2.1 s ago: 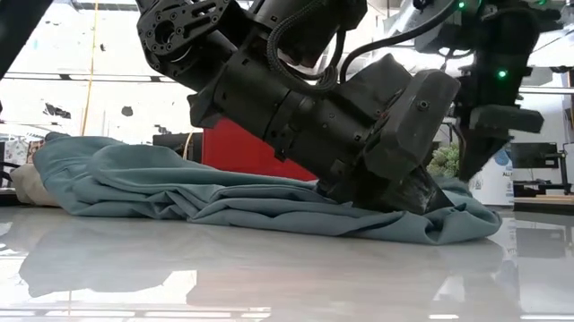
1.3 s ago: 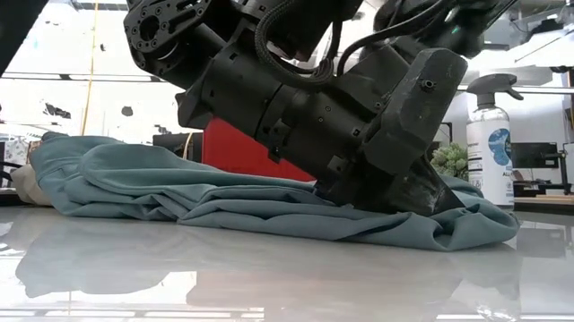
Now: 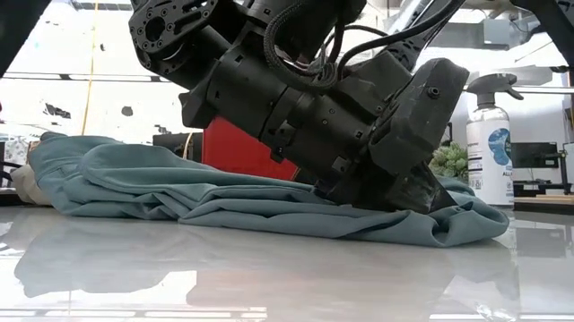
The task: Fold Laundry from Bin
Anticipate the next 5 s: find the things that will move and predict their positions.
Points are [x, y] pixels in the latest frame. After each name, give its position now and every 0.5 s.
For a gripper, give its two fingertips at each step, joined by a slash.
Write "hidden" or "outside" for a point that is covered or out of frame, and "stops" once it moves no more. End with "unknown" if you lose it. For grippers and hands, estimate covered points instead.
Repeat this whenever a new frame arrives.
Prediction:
blue-green trousers: [257, 196] [257, 196] [257, 196] [261, 196] [279, 198] [286, 200] [290, 201] stops
robot's left gripper: [443, 258]/[443, 258] [443, 258]/[443, 258] [442, 258]/[442, 258] [448, 252]/[453, 252] [485, 220]/[508, 206] outside [338, 65]/[345, 53] [170, 99]/[180, 92] [169, 150]/[179, 144] [186, 158]/[197, 151] [190, 157]/[193, 155]
robot's right gripper: [288, 191]/[283, 196] [272, 179]/[272, 179] [265, 166]/[265, 167] [300, 103]/[295, 112] [437, 72]/[426, 92] outside/[520, 17] [522, 13]/[508, 42] [449, 67]/[446, 90] [442, 61]/[439, 89] [442, 55]/[439, 85] [444, 60]/[441, 88]

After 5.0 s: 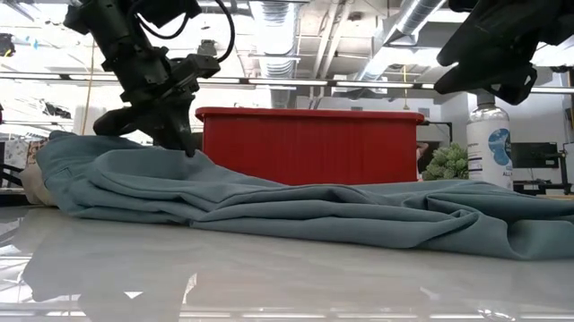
robot's left gripper: [190, 157]/[193, 155] [191, 130]/[191, 130] [175, 140]/[179, 138] [170, 139]/[171, 139] [241, 51]/[241, 51] [253, 134]/[253, 134] [257, 135]/[257, 135] [258, 134]/[258, 134] [259, 134]/[259, 134] [279, 107]/[279, 107] [264, 195]/[264, 195]
robot's right gripper: [444, 60]/[441, 88] [447, 66]/[443, 93] [454, 74]/[450, 100] [449, 87]/[448, 110] [451, 103]/[454, 127] [505, 160]/[533, 179] [534, 170]/outside [477, 196]/[529, 220] [478, 233]/[521, 249] [521, 248]/[529, 250] [509, 223]/[569, 244]

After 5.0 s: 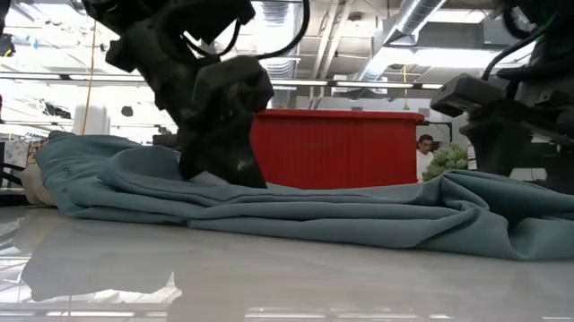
blue-green trousers: [295, 200] [297, 201] [299, 201] [300, 201] [318, 199] [345, 192] [356, 183] [313, 172] [266, 168] [233, 170] [233, 177]
robot's left gripper: [264, 195]/[264, 195] [260, 215]/[260, 215] [261, 215]/[261, 215] [262, 214]/[262, 214] [273, 206]/[273, 206] [336, 85]/[336, 85] outside outside outside outside outside
robot's right gripper: [509, 223]/[569, 244] [532, 215]/outside [523, 212]/outside [474, 231]/[519, 250] [554, 230]/[558, 231] outside [540, 82]/[543, 82] [345, 79]/[347, 80] [242, 86]/[243, 88] [185, 95]/[201, 111] [290, 66]/[309, 79]

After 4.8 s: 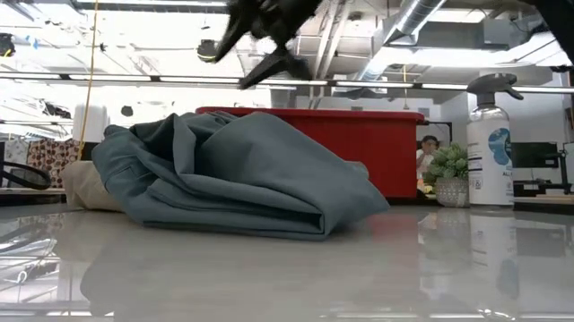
blue-green trousers: [233, 177] [233, 177] [233, 177] [233, 175] [232, 174] [232, 174] [232, 174] [247, 174] [253, 174] stops
robot's left gripper: outside outside [232, 120]/[232, 120] [205, 116]/[205, 116] [82, 53]/[81, 53] outside outside outside outside outside outside
robot's right gripper: [216, 59]/[240, 87] [332, 58]/[347, 68] [417, 34]/[428, 43] [457, 37]/[470, 45] [466, 21]/[478, 32] [310, 69]/[316, 75] [281, 130]/[283, 135] [294, 153]/[301, 152] [298, 111]/[302, 120] [298, 91]/[298, 104] [275, 147]/[275, 153]

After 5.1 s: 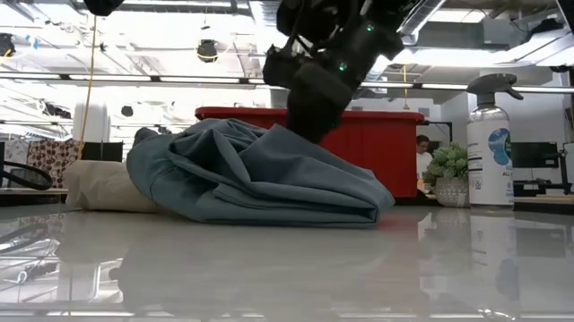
blue-green trousers: [254, 175] [250, 170] [246, 166] [244, 165] [243, 166] [243, 166] [243, 169] [243, 175] [242, 178] stops
robot's left gripper: outside outside outside outside outside [250, 52]/[250, 52] [247, 120]/[247, 120] [203, 168]/[203, 168] [191, 208]/[191, 208] [208, 169]/[208, 169] [295, 55]/[295, 55]
robot's right gripper: [273, 164]/[273, 167] [258, 150]/[259, 151] [230, 96]/[230, 96] [224, 76]/[224, 84] [225, 32]/[225, 60] [296, 107]/[294, 109] [269, 143]/[269, 143] [261, 162]/[261, 162] [269, 159]/[269, 159] [293, 144]/[293, 145] [341, 151]/[341, 151]

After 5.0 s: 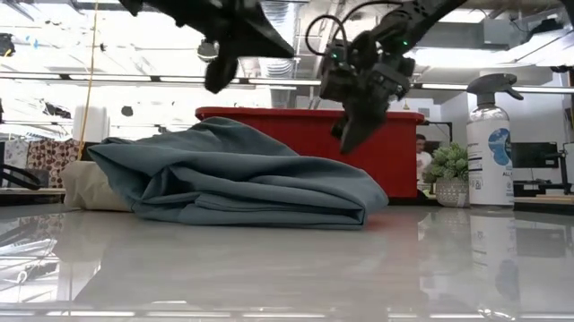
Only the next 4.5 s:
blue-green trousers: [239, 178] [239, 178] [239, 178] [239, 178] [239, 178] [239, 178] [238, 178] [233, 179] [226, 180] [226, 180]
robot's left gripper: [295, 55]/[295, 55] [339, 131]/[339, 131] [352, 156]/[352, 156] [342, 167]/[342, 167] [345, 159]/[345, 159] [339, 172]/[339, 172] [342, 182]/[342, 182] [355, 181]/[355, 181] [359, 151]/[359, 151] [333, 35]/[333, 35]
robot's right gripper: [341, 151]/[341, 151] [334, 159]/[333, 159] [340, 177]/[340, 177] [332, 181]/[332, 182] [328, 187]/[328, 187] [328, 186]/[328, 187] [327, 186]/[327, 186] [326, 186]/[326, 186] [326, 180]/[326, 180] [349, 140]/[350, 143]

